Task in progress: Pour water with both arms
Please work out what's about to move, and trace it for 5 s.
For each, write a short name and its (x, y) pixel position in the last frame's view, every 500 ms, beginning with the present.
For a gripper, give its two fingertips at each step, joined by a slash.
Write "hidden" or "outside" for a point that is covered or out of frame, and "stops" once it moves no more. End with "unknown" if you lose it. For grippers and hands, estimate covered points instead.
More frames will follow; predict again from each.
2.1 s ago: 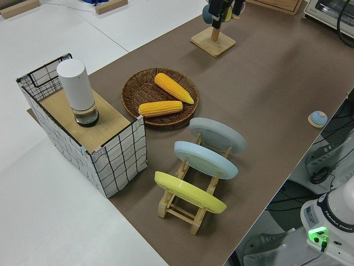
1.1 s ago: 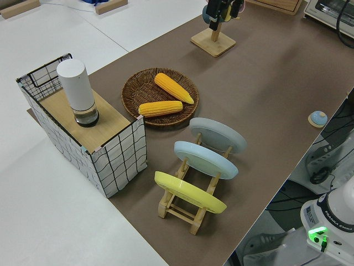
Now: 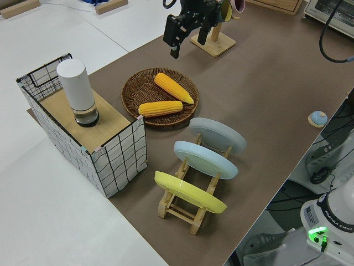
robot's left gripper: (195, 49)/(169, 61) (174, 69)/(145, 82) (146, 85)/(114, 99) (121, 90)/(87, 103) (111, 86)/(79, 103) (101, 87)/(70, 105) (94, 88)/(63, 105) (92, 87)/(61, 105) (93, 88)/(64, 106) (93, 88)/(64, 106) (87, 92)/(68, 104)
robot's right gripper: outside outside outside outside outside outside outside outside/(239, 1) outside/(237, 0) stops

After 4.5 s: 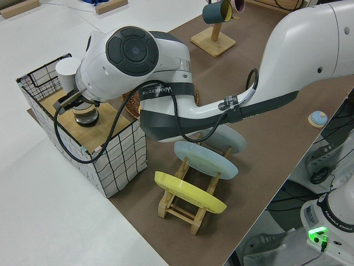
robot's left gripper: (93, 88)/(64, 106) (87, 92)/(68, 104) stops

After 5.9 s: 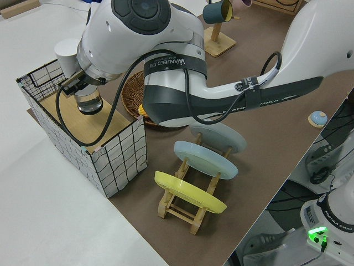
clear bottle with white sleeve: (79, 77) (80, 69) (80, 64) (81, 60) (94, 52) (107, 44) (134, 37) (169, 31) (203, 25) (224, 40) (238, 55)
pink mug: (241, 1) (242, 0) hidden hidden hidden hidden hidden hidden (281, 6) hidden hidden
robot's left gripper: (90, 78)/(70, 91) (91, 71)/(70, 84) (92, 66)/(71, 79) (92, 63)/(70, 76) (94, 59)/(73, 72) (114, 45)/(95, 57) (143, 43)/(125, 54) (179, 28)/(164, 38) (206, 23)/(193, 33) (226, 37)/(215, 47) (242, 61)/(232, 71)
robot's right gripper: outside outside outside outside outside outside outside outside outside (288, 9)/(287, 9) (278, 31)/(277, 30)

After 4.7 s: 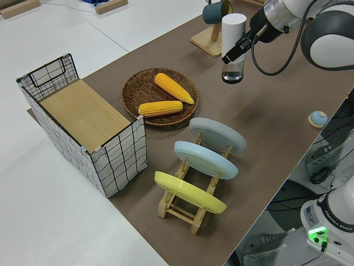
clear bottle with white sleeve: (233, 49) (242, 61) (244, 63) (244, 63) (244, 63) (244, 63) (244, 64) (246, 63) (250, 61) (256, 61) (261, 61)
pink mug: hidden (250, 52) (247, 61) (242, 72) (239, 79) (238, 81) (237, 83) stops
robot's left gripper: (235, 51)/(225, 61) (245, 65)/(235, 75) (246, 66)/(235, 76) (246, 66)/(236, 75) (246, 66)/(236, 75) (246, 66)/(236, 75) (246, 66)/(236, 75) (246, 66)/(236, 75) (252, 63)/(241, 72) (259, 61)/(248, 70) (265, 61)/(254, 70)
robot's right gripper: (284, 19)/(283, 18) (269, 46)/(269, 46) (257, 65)/(256, 64) (254, 71)/(253, 70) (249, 77)/(249, 77) (249, 78)/(248, 78) (250, 79)/(245, 78) (255, 73)/(240, 70) (263, 56)/(248, 57) (267, 35)/(258, 43) (278, 1)/(273, 11)

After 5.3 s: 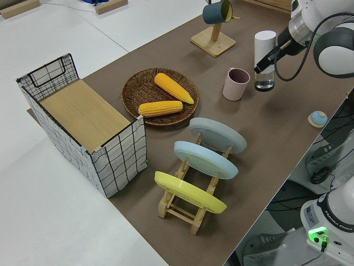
clear bottle with white sleeve: (265, 61) (263, 67) (261, 74) (264, 81) (263, 83) (262, 84) stops
robot's left gripper: (267, 63)/(256, 72) (265, 69)/(255, 77) (264, 76)/(254, 84) (267, 83)/(257, 91) (269, 84)/(259, 91) (268, 85)/(258, 92) (266, 85)/(256, 93) stops

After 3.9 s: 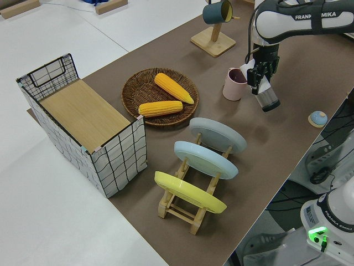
clear bottle with white sleeve: (260, 86) (260, 86) (260, 85) (261, 83) (262, 81) (260, 83) (256, 83) (246, 74) (222, 43) (194, 26) (159, 25)
robot's left gripper: (265, 87)/(255, 94) (265, 87)/(255, 94) (265, 87)/(255, 94) (266, 87)/(256, 93) (267, 84)/(257, 90) (262, 85)/(252, 92) (262, 87)/(253, 94) (250, 77)/(241, 86) (225, 48)/(217, 58) (196, 19)/(186, 30) (160, 16)/(147, 26)

